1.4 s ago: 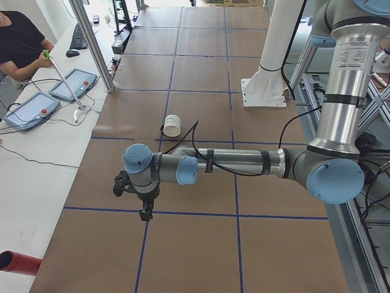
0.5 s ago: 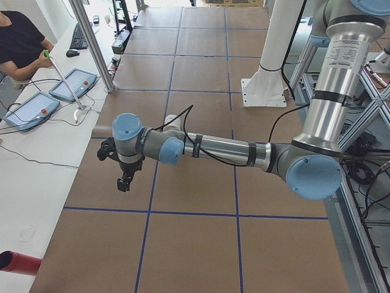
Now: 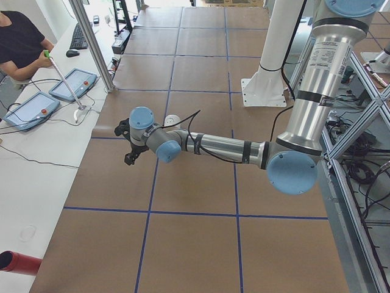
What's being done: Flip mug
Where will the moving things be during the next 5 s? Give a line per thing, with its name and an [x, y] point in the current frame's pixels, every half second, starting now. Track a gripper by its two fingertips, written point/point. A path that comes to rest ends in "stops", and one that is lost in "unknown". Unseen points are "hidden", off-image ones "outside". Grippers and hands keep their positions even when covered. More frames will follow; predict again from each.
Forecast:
white mug with black handle: [172, 126] [172, 126] [172, 126] [172, 126] [172, 126] [172, 126] [172, 126] hidden hidden hidden [176, 77]
robot's left gripper: [133, 162]/[147, 149] [148, 151]/[155, 136] [154, 150]/[157, 133] [160, 146]/[161, 129] [164, 135]/[163, 119] [168, 129]/[164, 113] [170, 128]/[166, 113] [169, 123]/[167, 116] [169, 106]/[169, 105] [173, 89]/[173, 88] [172, 75]/[171, 74]

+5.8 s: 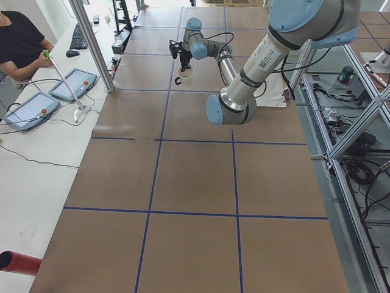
white mug with black handle: [185, 76] [189, 82] [192, 85] stops
robot's left gripper: [183, 72]/[183, 71] [188, 80]/[188, 79] [190, 82]/[190, 81] [191, 82]/[191, 81] [193, 81]/[191, 73] [186, 77]/[186, 68] [167, 83]/[172, 74] [149, 105]/[158, 95] [135, 144]/[146, 132] [147, 187]/[154, 169] [158, 209]/[163, 188]

